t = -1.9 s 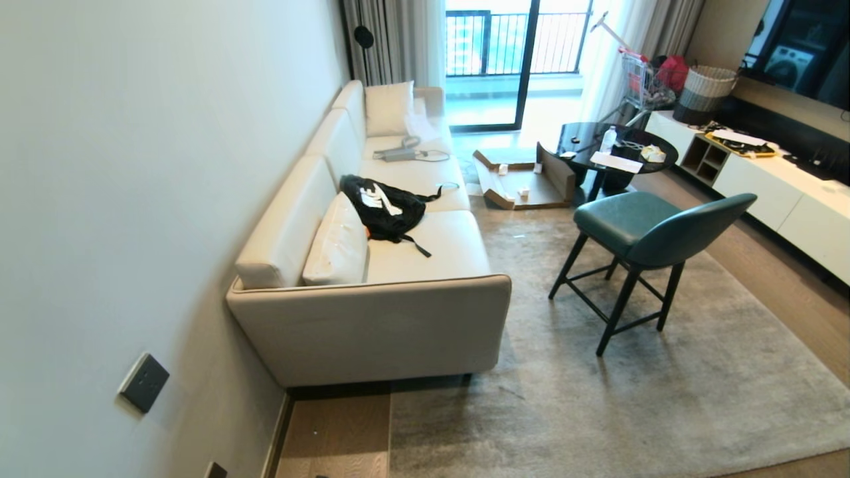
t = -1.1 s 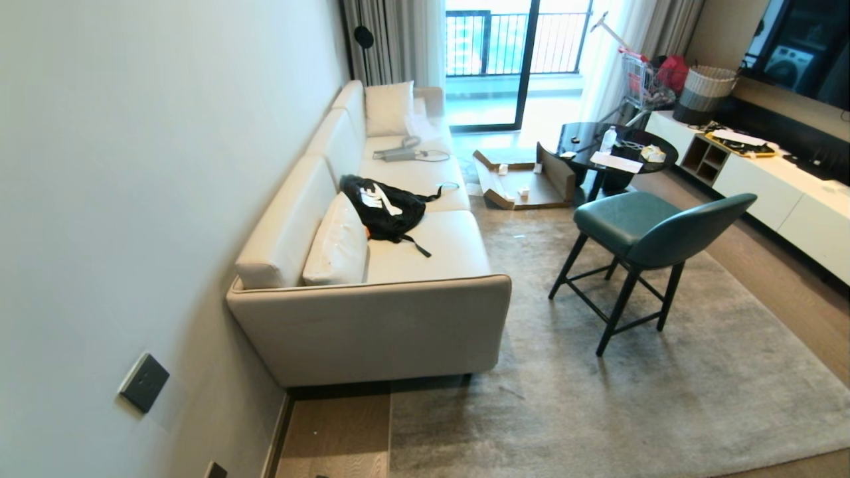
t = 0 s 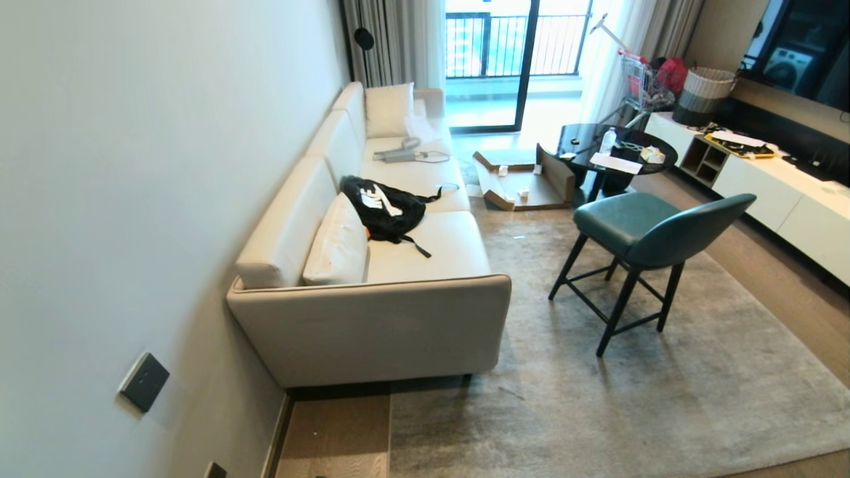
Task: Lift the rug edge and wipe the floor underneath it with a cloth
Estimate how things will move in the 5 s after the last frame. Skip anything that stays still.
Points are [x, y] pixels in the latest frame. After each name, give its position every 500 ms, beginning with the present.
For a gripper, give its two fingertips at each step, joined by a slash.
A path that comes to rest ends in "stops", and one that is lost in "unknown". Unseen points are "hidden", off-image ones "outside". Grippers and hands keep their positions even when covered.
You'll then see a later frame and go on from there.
dark gray cloth: hidden [323, 475] [320, 474] [318, 472] [314, 470] [309, 466] [305, 463] [303, 460] stops

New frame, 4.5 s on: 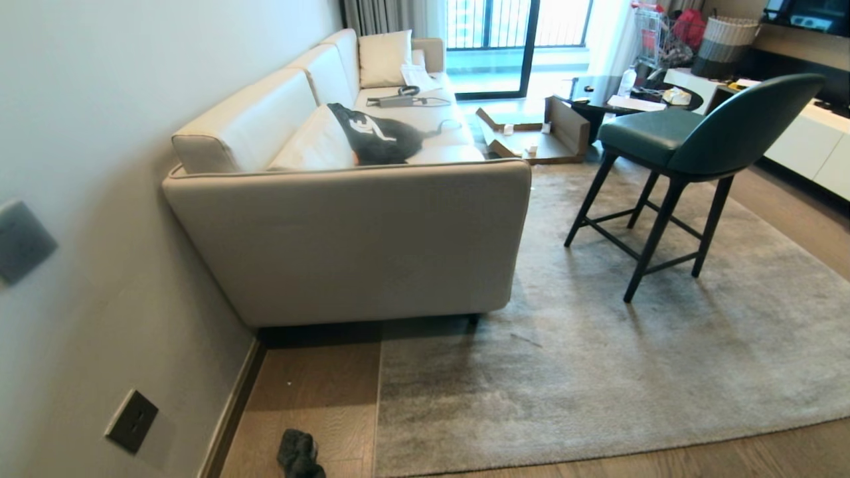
dark gray cloth: [300, 457] [300, 457] [300, 457] [300, 457] [300, 456] [300, 445] [299, 428] [298, 409] [294, 391] [289, 375] [284, 358]

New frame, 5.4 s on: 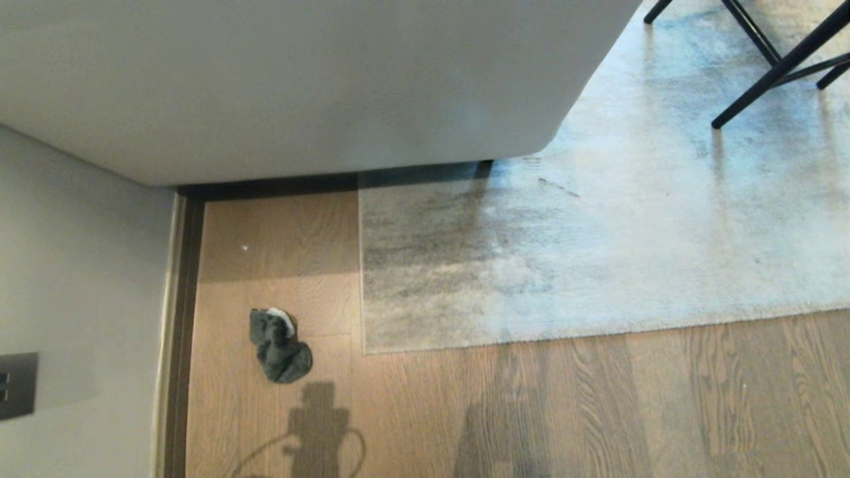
dark gray cloth: [279, 345] [268, 331] [258, 318] [247, 305] [235, 297] [222, 289] [216, 285] stops

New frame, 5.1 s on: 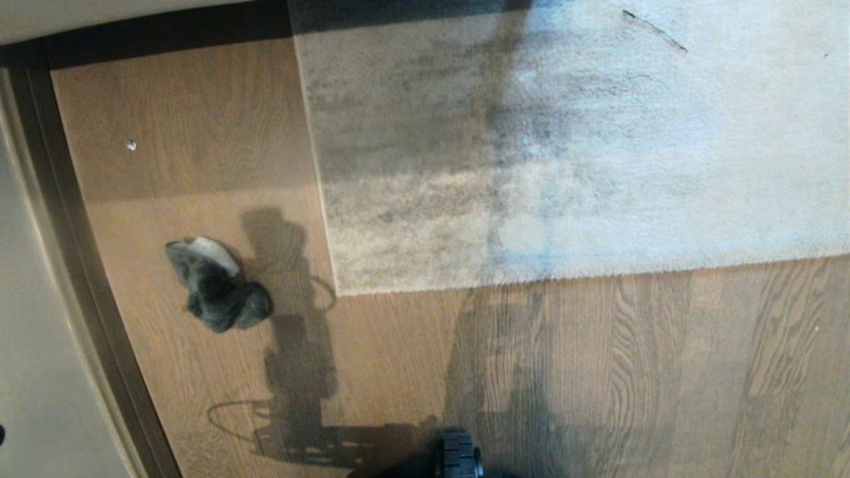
robot's left gripper: outside [52, 378]/[55, 378] [70, 378]/[72, 378] [52, 355]/[108, 347] [55, 339]/[141, 328] [89, 311]/[179, 305] [119, 259]/[202, 254] [122, 272]/[204, 265] [135, 301]/[211, 291] [152, 308]/[223, 298] [162, 292]/[231, 284]

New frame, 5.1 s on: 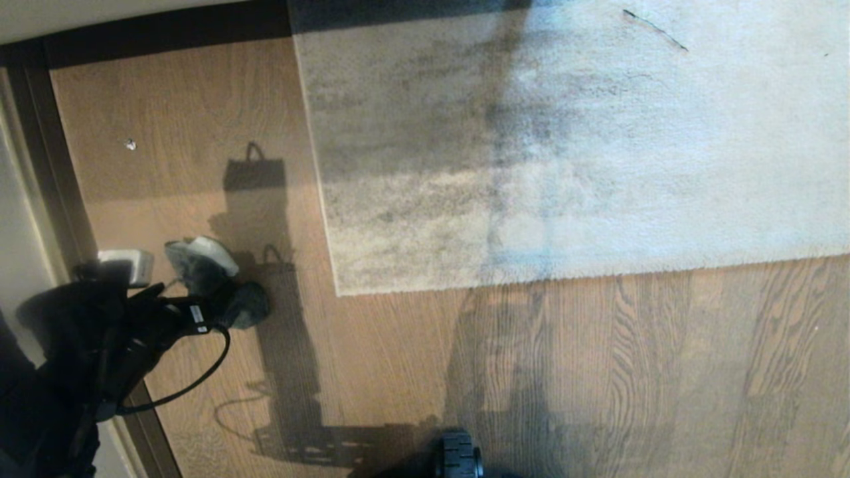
dark gray cloth: [216, 285] [216, 285] [216, 285] [216, 285] [215, 283] [207, 275] [187, 261] [182, 265] [143, 251] [108, 317] [92, 384]
robot's left gripper: [162, 291]/[231, 282] [159, 286]/[228, 278] [169, 288]/[222, 281] [199, 286]/[202, 285] [196, 283]/[199, 282] [178, 283]/[182, 282] [152, 276]/[156, 276] [153, 280]/[157, 280] [101, 276]/[106, 276] [44, 339]/[50, 338] [7, 439]/[13, 439]

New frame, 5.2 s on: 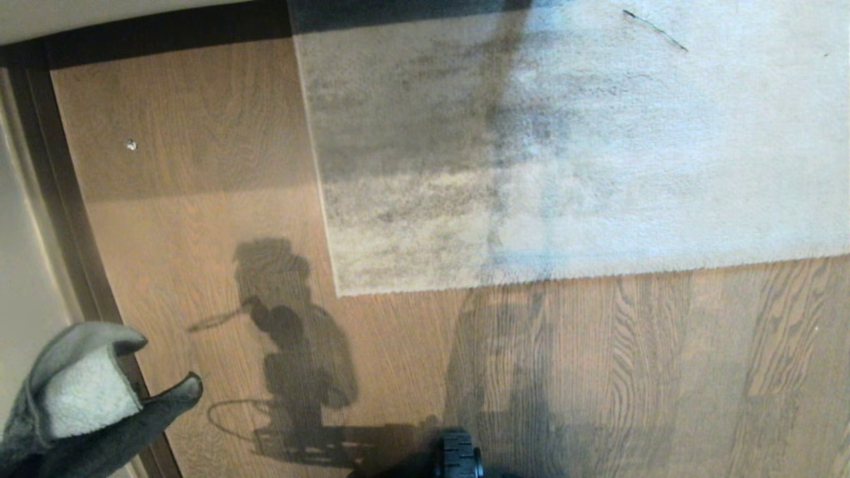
dark gray cloth: [90, 412] [126, 427] [122, 429] [114, 430] stops
robot's left gripper: [12, 463]/[19, 463] outside outside outside stops

